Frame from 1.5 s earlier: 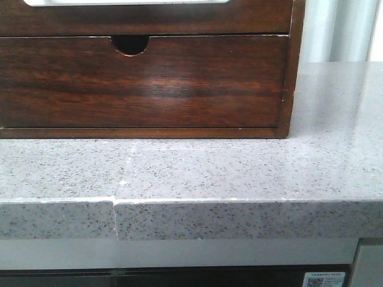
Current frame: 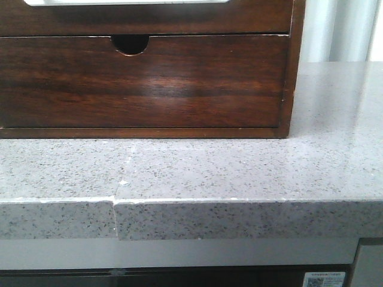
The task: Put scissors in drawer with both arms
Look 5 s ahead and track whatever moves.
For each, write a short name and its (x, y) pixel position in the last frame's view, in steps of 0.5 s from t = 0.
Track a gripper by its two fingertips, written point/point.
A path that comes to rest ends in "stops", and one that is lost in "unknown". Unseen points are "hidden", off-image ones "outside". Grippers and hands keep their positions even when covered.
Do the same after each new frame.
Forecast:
dark wooden drawer with white handle: (139, 16) (139, 16) (139, 16) (139, 16) (139, 16) (139, 16) (140, 16) (147, 17) (154, 19) (161, 25) (166, 29)
left gripper: outside outside outside outside outside (48, 28)/(34, 19) (67, 15)/(38, 2) (45, 12)/(33, 2) (32, 10)/(30, 1) outside outside

